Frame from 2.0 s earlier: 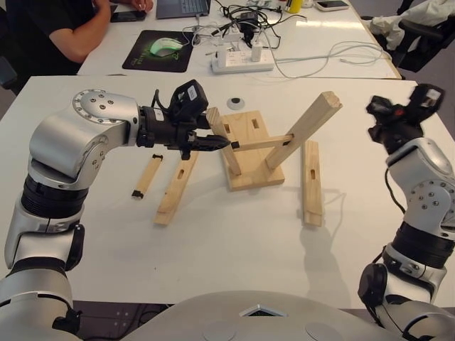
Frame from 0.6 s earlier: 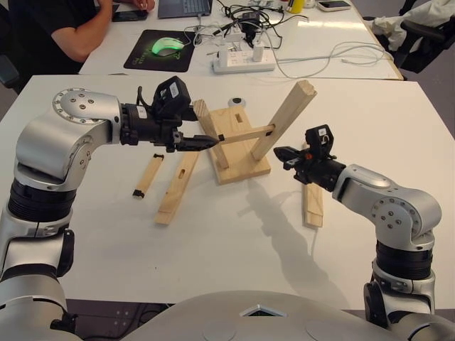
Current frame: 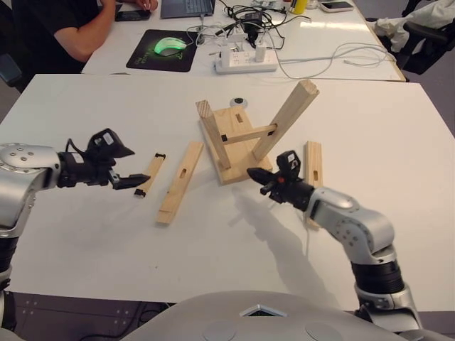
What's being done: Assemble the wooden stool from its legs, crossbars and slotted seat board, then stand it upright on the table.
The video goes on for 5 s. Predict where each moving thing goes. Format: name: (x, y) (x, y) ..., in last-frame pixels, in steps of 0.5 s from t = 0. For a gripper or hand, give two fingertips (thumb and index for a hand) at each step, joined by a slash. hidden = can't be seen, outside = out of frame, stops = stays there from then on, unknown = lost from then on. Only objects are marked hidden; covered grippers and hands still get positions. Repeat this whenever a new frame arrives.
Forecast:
wooden stool seat with two legs and crossbar: (248, 134) (247, 135) (246, 136) (246, 136) (243, 136) (234, 136) (230, 134) (233, 131) (234, 131) (231, 131) (228, 131)
left gripper: (135, 153)/(151, 178) (139, 140)/(158, 164) (142, 127)/(164, 150) (138, 103)/(164, 125) (130, 38)/(166, 59) (135, 2)/(177, 17) (132, 0)/(169, 7) (122, 0)/(148, 1) (132, 0)/(157, 0) (145, 0)/(170, 0) (153, 0)/(178, 0)
right gripper: (247, 170)/(252, 168) (246, 175)/(251, 172) (246, 180)/(250, 177) (246, 176)/(251, 173) (247, 167)/(252, 164) (241, 169)/(245, 166) (248, 168)/(253, 165) (268, 164)/(273, 161) (269, 136)/(274, 132) (265, 145)/(271, 141) (265, 155)/(270, 153)

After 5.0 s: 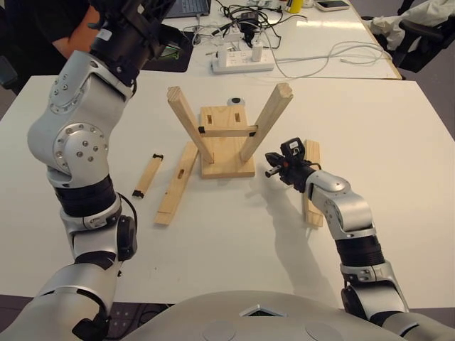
left gripper: (153, 0)/(178, 0) (187, 43)/(205, 41) outside outside outside (203, 50)/(218, 51) outside outside (75, 44)/(87, 40) (103, 59)/(114, 56) (138, 77)/(147, 75)
right gripper: (265, 155)/(270, 153) (257, 160)/(261, 157) (255, 163)/(260, 160) (251, 162)/(256, 160) (248, 164)/(253, 161) (246, 165)/(251, 162) (245, 166)/(250, 163) (244, 166)/(249, 163) (249, 138)/(254, 135) (260, 128)/(265, 123) (271, 124)/(278, 116)
human hand on the right: outside (138, 5)/(144, 10) (133, 5)/(140, 9) (126, 6)/(134, 9) (134, 7)/(141, 12) (132, 4)/(138, 8) outside outside (134, 6)/(141, 10) (135, 5)/(142, 9) (136, 4)/(144, 7)

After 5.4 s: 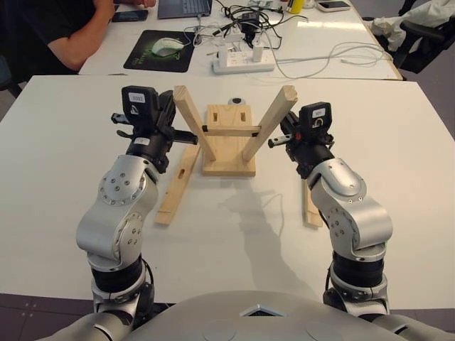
wooden stool seat with two legs and crossbar: (232, 131) (233, 131) (231, 132) (214, 135) (208, 137) (209, 139) (212, 137) (211, 132) (212, 132) (213, 134) (213, 136)
slotted wooden leg: (178, 183) (178, 183) (176, 182) (166, 179) (160, 179) stops
left gripper: (166, 92)/(173, 91) (162, 107)/(168, 105) (164, 124)/(171, 122) (197, 148)/(203, 148) (176, 157)/(183, 157) (130, 109)/(137, 108) (112, 87)/(119, 87) (98, 92)/(104, 91) (95, 92)/(102, 92) (96, 88)/(102, 87) (96, 82)/(103, 81)
right gripper: (281, 121)/(288, 111) (290, 119)/(295, 113) (291, 121)/(296, 118) (263, 137)/(268, 134) (259, 141)/(264, 138) (257, 134)/(261, 132) (260, 135)/(263, 132) (255, 166)/(258, 162) (245, 155)/(249, 151) (236, 162)/(240, 158) (228, 177)/(232, 173)
human hand on the left: outside outside outside (108, 7)/(112, 11) (111, 6)/(115, 10) (111, 4)/(116, 7) (123, 6)/(130, 13) (128, 9)/(135, 16) stops

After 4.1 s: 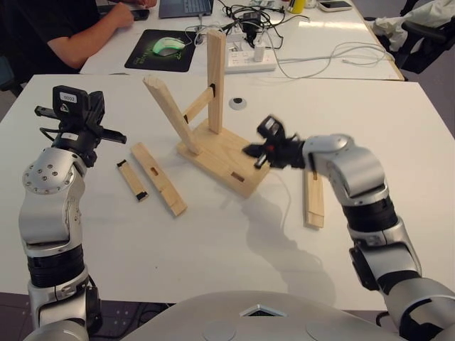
slotted wooden leg: (313, 183) (313, 183) (313, 183) (313, 183) (313, 183) (313, 183) (310, 183) (304, 181) (297, 179) (286, 173) (283, 168)
left gripper: (95, 92)/(102, 92) (96, 87)/(102, 86) (96, 81)/(103, 80) (95, 80)/(102, 79) (93, 88)/(100, 87) (99, 99)/(106, 98) (104, 104)/(111, 103) (103, 99)/(110, 98) (102, 93)/(109, 92) (113, 111)/(120, 111) (118, 115)/(125, 114)
right gripper: (242, 150)/(247, 146) (234, 165)/(239, 161) (227, 180)/(231, 176) (227, 180)/(231, 177) (259, 150)/(265, 147) (299, 132)/(313, 129) (304, 147)/(326, 145) (295, 159)/(315, 158) (287, 171)/(305, 170) (277, 163)/(293, 163) (281, 146)/(299, 147)

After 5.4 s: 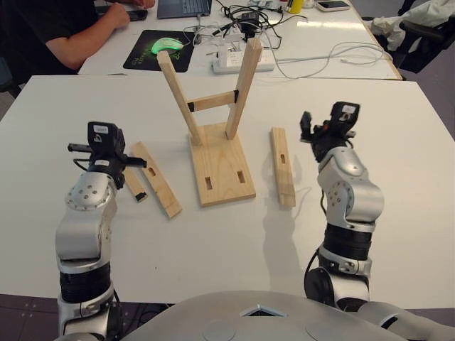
short wooden crossbar with black ends: (132, 180) (132, 180) (132, 180) (131, 180) (124, 179) (119, 179) (114, 171) (132, 123) (189, 35) (223, 10) (242, 27)
left gripper: (114, 130)/(121, 129) (129, 165)/(136, 164) (120, 177)/(141, 180) (125, 191)/(145, 190) (116, 192)/(134, 190) (110, 191)/(130, 189) (104, 184)/(119, 182) (121, 135)/(139, 133) (171, 41)/(198, 40) (202, 16)/(228, 21) (221, 38)/(239, 53)
right gripper: (306, 112)/(333, 116) (318, 114)/(343, 122) (308, 118)/(333, 123) (299, 122)/(324, 126) (297, 122)/(322, 126) (295, 120)/(320, 123) (298, 112)/(323, 116) (291, 81)/(318, 85) (258, 23)/(286, 24) (252, 0)/(278, 0) (264, 0)/(284, 0)

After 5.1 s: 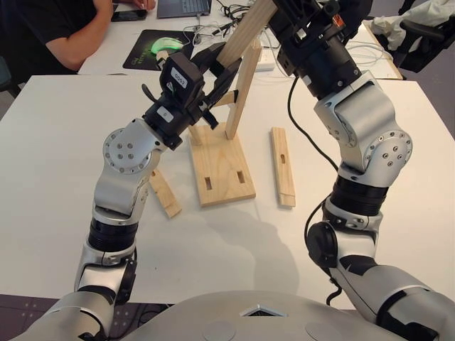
slotted wooden leg: (283, 167) (283, 167) (283, 167) (283, 167) (283, 167) (283, 167) (283, 167) (282, 168) (281, 170) (285, 175) (288, 176)
short wooden crossbar with black ends: (245, 31) (245, 31) (237, 43) (270, 84) (303, 125) (314, 136) (308, 132) (303, 137) (296, 143) (294, 148) (298, 151)
left gripper: (225, 43)/(241, 59) (225, 42)/(241, 58) (215, 53)/(238, 70) (212, 88)/(231, 107) (208, 124)/(225, 145) (211, 137)/(226, 159) (213, 133)/(228, 156) (212, 132)/(228, 155) (212, 131)/(228, 154) (214, 130)/(231, 153) (213, 128)/(230, 151)
right gripper: (267, 0)/(286, 0) (261, 0)/(277, 0) (246, 6)/(265, 4) (277, 57)/(293, 56) (308, 108)/(321, 108) (318, 124)/(329, 126) (313, 120)/(323, 122) (306, 125)/(317, 126) (297, 130)/(309, 132) (291, 136)/(304, 136) (296, 141)/(309, 142)

